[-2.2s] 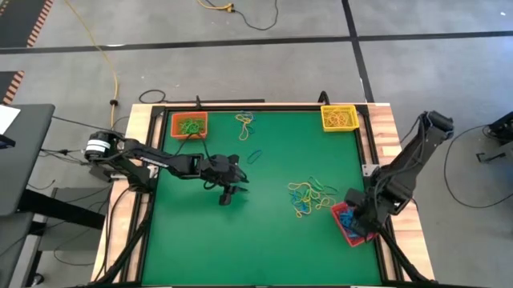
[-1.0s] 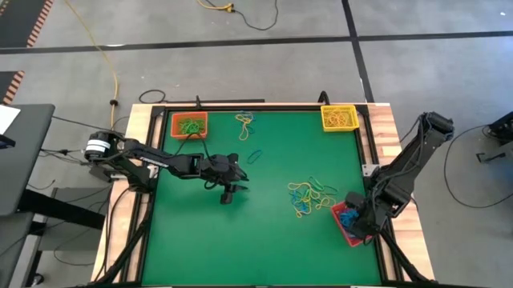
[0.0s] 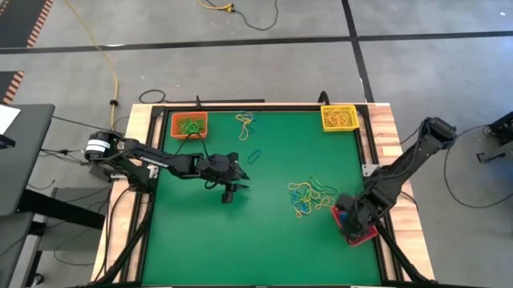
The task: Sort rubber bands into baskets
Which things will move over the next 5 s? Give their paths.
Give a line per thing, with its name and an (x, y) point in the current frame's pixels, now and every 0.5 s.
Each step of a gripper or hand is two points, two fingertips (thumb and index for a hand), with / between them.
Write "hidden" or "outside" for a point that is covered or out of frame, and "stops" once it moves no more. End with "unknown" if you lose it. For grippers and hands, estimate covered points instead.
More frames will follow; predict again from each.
blue rubber band: (255, 157) (255, 157) (255, 157) (255, 157) (255, 157) (259, 169) (271, 191) (275, 199) (277, 200) (277, 204) (276, 204)
robot's left gripper: (249, 180)/(249, 186) (249, 173)/(249, 180) (244, 154)/(245, 159) (254, 152)/(255, 158) (255, 157)/(255, 161) (259, 168)/(259, 168) (268, 191)/(268, 191) (271, 199)/(271, 199) (273, 202)/(273, 202) (272, 203)/(272, 203) (270, 207)/(270, 207)
robot's right gripper: (348, 231)/(353, 222) (348, 227)/(353, 218) (320, 202)/(324, 192) (307, 183)/(313, 174) (305, 187)/(310, 178) (302, 189)/(307, 179) (286, 198)/(289, 186) (282, 207)/(283, 195) (278, 208)/(278, 196) (276, 204)/(276, 198) (276, 201)/(277, 195)

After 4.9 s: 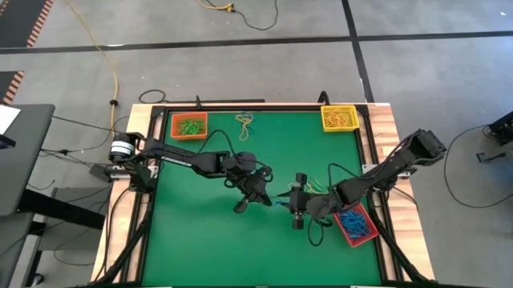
blue rubber band: (277, 204) (276, 206) (276, 208) (276, 205) (277, 203) (278, 203) (295, 206) (332, 212) (349, 216) stops
robot's left gripper: (270, 206)/(270, 206) (270, 207)/(270, 207) (271, 205)/(271, 205) (271, 205)/(271, 205) (271, 205)/(271, 205) (271, 204)/(271, 204) (274, 198)/(271, 204) (263, 195)/(260, 203) stops
robot's right gripper: (276, 201)/(277, 195) (277, 203)/(277, 196) (278, 209)/(278, 199) (279, 212)/(279, 201) (277, 206)/(278, 196) (278, 201)/(278, 201) (292, 204)/(292, 203) (339, 209)/(339, 209) (357, 207)/(357, 206) (355, 211)/(356, 209) (351, 222)/(356, 211)

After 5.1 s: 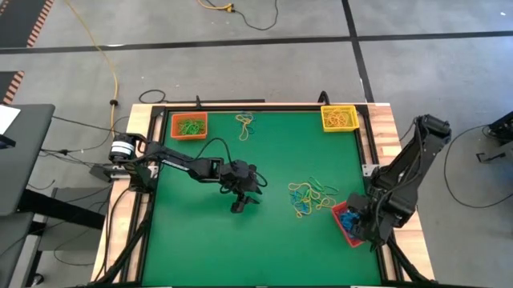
yellow rubber band: (244, 119) (244, 119) (244, 119) (244, 119) (244, 119) hidden hidden (264, 151) (258, 166) (258, 174) (260, 175)
robot's left gripper: (261, 195)/(259, 203) (263, 176)/(262, 185) (248, 140)/(250, 147) (238, 134)/(241, 140) (243, 133)/(246, 138) (248, 136)/(249, 137) (250, 138)/(250, 138) (257, 145)/(257, 145) (257, 161)/(257, 161) (256, 168)/(256, 168) (255, 170)/(255, 170)
robot's right gripper: (351, 220)/(356, 209) (329, 208)/(333, 195) (308, 189)/(315, 176) (290, 180)/(296, 169) (290, 180)/(296, 169) (290, 182)/(296, 170) (290, 182)/(296, 170) (282, 172)/(289, 161) (261, 169)/(267, 157) (254, 175)/(258, 162) (258, 170)/(259, 169)

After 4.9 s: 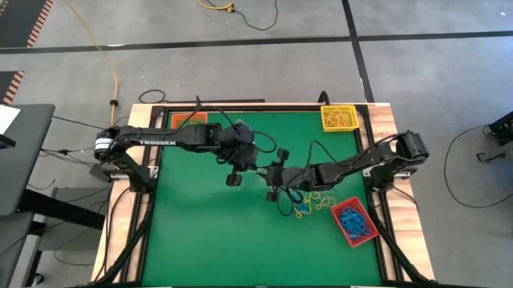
yellow rubber band: (260, 174) (261, 176) (280, 170) (302, 136) (322, 116) (327, 111) (327, 114) stops
robot's left gripper: (255, 169)/(255, 169) (251, 169)/(251, 170) (250, 169)/(248, 177) (252, 189)/(250, 197) (255, 195)/(253, 203) stops
robot's right gripper: (257, 171)/(258, 166) (261, 170)/(261, 170) (278, 163)/(278, 163) (309, 138)/(309, 138) (330, 118)/(331, 118) (338, 111)/(338, 111) (340, 115)/(341, 115) (336, 118)/(341, 113) (333, 118)/(341, 112) (335, 118)/(341, 113) (337, 117)/(343, 113)

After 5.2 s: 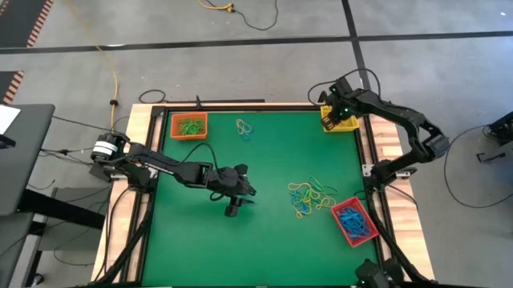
robot's left gripper: (255, 193)/(254, 202) (255, 193)/(254, 202) (255, 193)/(254, 202) (255, 179)/(255, 187) (245, 149)/(247, 157) (238, 136)/(241, 142) (243, 132)/(246, 138) (239, 128)/(243, 133) (239, 129)/(243, 133) (240, 132)/(243, 136) (245, 132)/(245, 132)
robot's right gripper: (333, 117)/(338, 114) (338, 116)/(343, 112) (328, 119)/(333, 116) (294, 136)/(296, 131) (284, 159)/(286, 153) (280, 181)/(282, 174) (280, 190)/(282, 183) stops

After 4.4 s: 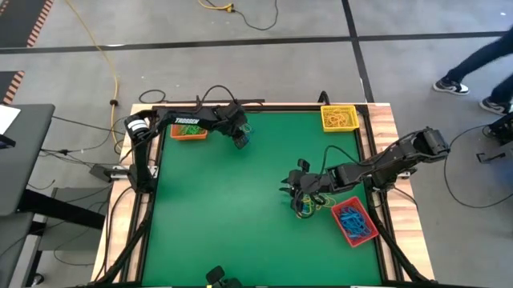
yellow rubber band: (243, 126) hidden hidden (254, 126) (255, 129) (259, 140) (262, 149) (263, 153) (265, 153) (262, 157) (277, 181)
hand on the left: outside outside outside outside outside outside outside outside outside (479, 14)/(475, 21) (432, 44)/(432, 51)
robot's left gripper: (239, 132)/(242, 136) (246, 131)/(246, 132) (245, 133)/(245, 133) (252, 131)/(252, 131) (252, 121)/(252, 121) (259, 138)/(259, 138) (263, 145)/(263, 145) (266, 151)/(266, 151) (267, 150)/(267, 150) (266, 151)/(266, 151) (259, 148)/(259, 155)
robot's right gripper: (280, 189)/(281, 182) (280, 189)/(281, 182) (280, 189)/(281, 182) (280, 189)/(282, 182) (281, 187)/(282, 180) (274, 174)/(277, 166) (268, 166)/(274, 153) (258, 159)/(265, 147) (253, 166)/(257, 154) (255, 166)/(255, 166) (272, 171)/(272, 171)

